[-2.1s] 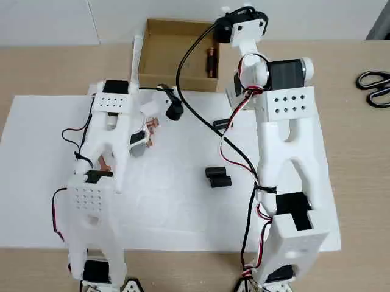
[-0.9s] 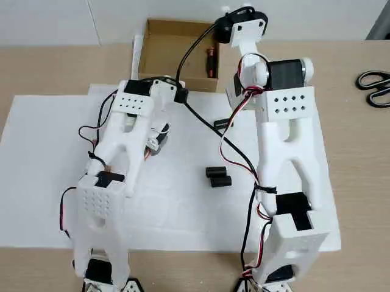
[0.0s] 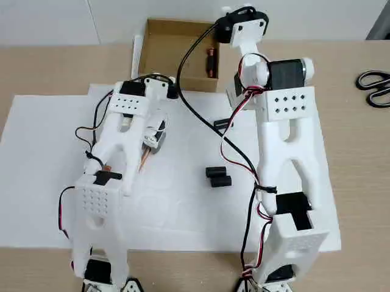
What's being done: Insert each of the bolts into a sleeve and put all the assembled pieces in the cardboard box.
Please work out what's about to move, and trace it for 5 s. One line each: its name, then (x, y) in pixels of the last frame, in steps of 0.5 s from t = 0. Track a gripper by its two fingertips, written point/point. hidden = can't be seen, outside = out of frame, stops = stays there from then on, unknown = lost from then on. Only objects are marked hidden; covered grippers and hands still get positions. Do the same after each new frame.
copper bolt: hidden hidden hidden hidden (150, 131) (142, 104) (163, 93) (190, 93) (210, 109) (216, 118) (212, 122)
black sleeve: hidden hidden hidden hidden (266, 70) (294, 105) (270, 123) (239, 132) hidden hidden (220, 162)
left gripper: (141, 139)/(149, 152) (142, 140)/(149, 151) (142, 142)/(148, 149) (149, 139)/(155, 144) (148, 128)/(156, 131) (136, 99)/(147, 101) (157, 89)/(171, 91) (185, 89)/(200, 91) (206, 106)/(220, 108) (212, 114)/(225, 116) (207, 116)/(220, 119)
right gripper: (237, 89)/(247, 89) (237, 89)/(247, 89) (237, 89)/(247, 89) (239, 86)/(250, 86) (252, 77)/(271, 74) (282, 107)/(304, 105) (260, 124)/(279, 122) (229, 136)/(245, 133) (218, 155)/(233, 148) (213, 163)/(227, 153) (213, 163)/(226, 152)

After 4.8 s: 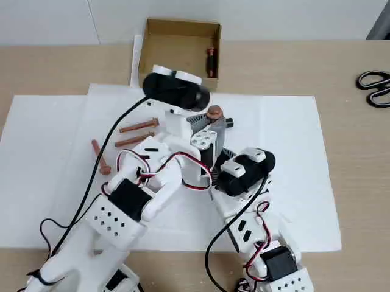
copper bolt: (214, 120) (210, 126) (209, 137) (210, 143) hidden (225, 113) (211, 39) hidden hidden hidden hidden
black sleeve: (220, 162) (219, 162) (218, 164) (219, 162) (225, 156) (226, 120) (212, 47) hidden hidden hidden hidden
left gripper: (210, 115)/(222, 117) (205, 120)/(217, 122) (204, 133)/(216, 134) (198, 135)/(218, 137) (159, 128)/(190, 131) (108, 130)/(137, 129) (87, 136)/(120, 134) (90, 141)/(122, 139) stops
right gripper: (213, 163)/(227, 152) (213, 163)/(226, 152) (212, 164)/(224, 151) (211, 164)/(225, 151) (215, 158)/(231, 147) (218, 119)/(234, 114) (205, 49)/(219, 44) (189, 39)/(203, 37) (190, 45)/(204, 43) (191, 49)/(210, 46) (197, 37)/(225, 31)

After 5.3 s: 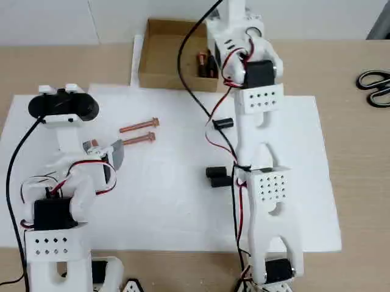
left gripper: (90, 141)/(122, 139) (89, 143)/(121, 142) (89, 146)/(121, 145) (89, 147)/(121, 146) stops
right gripper: (208, 27)/(237, 21) (223, 42)/(251, 37) (237, 58)/(265, 54) (234, 93)/(260, 87) (218, 143)/(242, 132) (206, 182)/(227, 167) (206, 183)/(226, 167) (207, 183)/(224, 165) (216, 184)/(227, 165) (218, 181)/(227, 164) (224, 171)/(229, 153)

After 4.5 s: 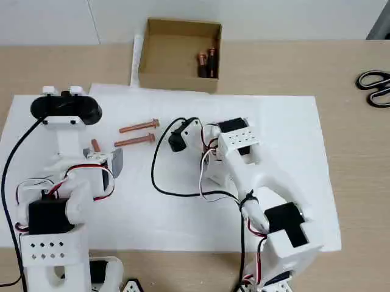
left gripper: (89, 148)/(121, 148) (89, 149)/(121, 149) (89, 149)/(121, 150) (89, 149)/(121, 150) (89, 150)/(122, 151) (89, 151)/(122, 151) (89, 151)/(122, 151) (89, 151)/(122, 151) (89, 151)/(122, 151) (89, 151)/(122, 151) (102, 137)/(129, 145)
right gripper: (218, 181)/(227, 164) (224, 171)/(229, 153) (229, 166)/(232, 147) (232, 167)/(235, 148) (233, 168)/(235, 150) (232, 168)/(233, 152) (231, 164)/(233, 149) (232, 162)/(233, 147) (232, 161)/(233, 151) (231, 156)/(232, 146) (249, 147)/(250, 137)

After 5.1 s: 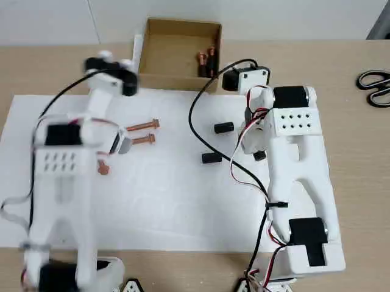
copper bolt: (140, 127) (140, 127) (140, 127) (140, 127) hidden hidden hidden (161, 113) (173, 109) (192, 104) (191, 97)
copper bolt: (100, 157) hidden (100, 157) (100, 155) hidden hidden hidden hidden hidden hidden (101, 142)
left gripper: (105, 134)/(130, 144) (126, 116)/(140, 133) (135, 114)/(145, 129) (140, 117)/(145, 128) (139, 105)/(144, 114) (138, 92)/(143, 99) (146, 103)/(154, 108) (154, 113)/(165, 116) (168, 114)/(181, 115) (187, 107)/(200, 107) (186, 99)/(200, 98)
right gripper: (252, 145)/(253, 135) (253, 146)/(254, 136) (253, 146)/(254, 136) (253, 146)/(254, 136) (253, 146)/(254, 136) (253, 146)/(254, 136) (236, 148)/(243, 139) (218, 151)/(231, 143) (210, 155)/(226, 148) (208, 162)/(224, 154) (207, 166)/(222, 158)

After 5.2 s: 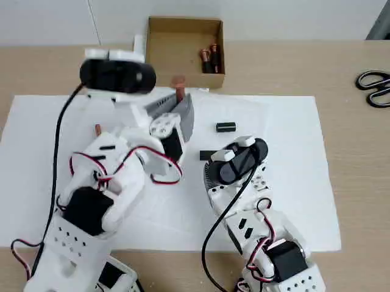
copper bolt: (180, 93) (198, 106) (207, 118) (207, 124) (207, 134) (208, 151) (210, 160) (212, 162) stops
left gripper: (175, 95)/(189, 94) (194, 108)/(206, 108) (202, 120)/(215, 121) (203, 126)/(215, 127) (203, 137)/(215, 138) (201, 148)/(216, 151) (177, 144)/(201, 149) (138, 139)/(171, 144) (106, 159)/(137, 162) (105, 163)/(136, 166) (104, 166)/(134, 171)

